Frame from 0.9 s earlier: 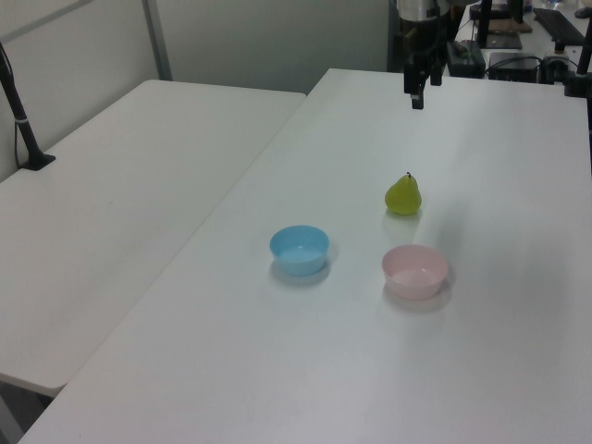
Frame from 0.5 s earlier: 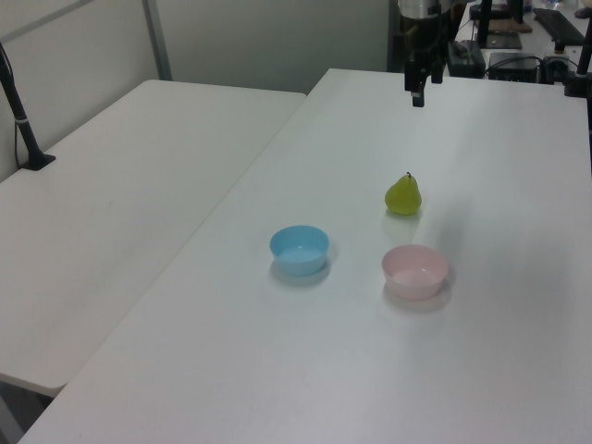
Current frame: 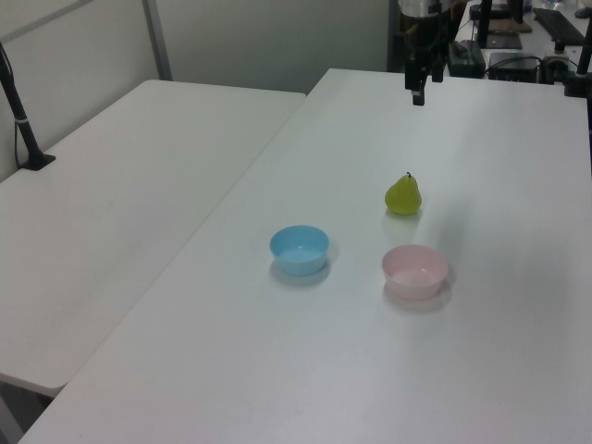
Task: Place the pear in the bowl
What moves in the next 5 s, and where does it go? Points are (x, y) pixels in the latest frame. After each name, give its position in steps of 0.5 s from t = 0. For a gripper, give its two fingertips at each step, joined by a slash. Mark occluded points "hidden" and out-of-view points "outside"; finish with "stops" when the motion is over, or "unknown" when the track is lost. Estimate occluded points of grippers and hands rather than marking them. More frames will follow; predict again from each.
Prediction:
green pear: (403, 196) (403, 196) (403, 196) (408, 196) (408, 192) (408, 167) (411, 149) (417, 190) (417, 234) (417, 259) (418, 263)
gripper: (437, 82)/(420, 104) (436, 87)/(419, 107) (417, 131)/(402, 152) (412, 170)/(400, 194) (414, 191)/(405, 215) (409, 170)/(401, 192) (412, 138)/(404, 157) (418, 191)/(415, 217) (417, 243)/(415, 272) (415, 242)/(413, 276) (412, 215)/(407, 248)

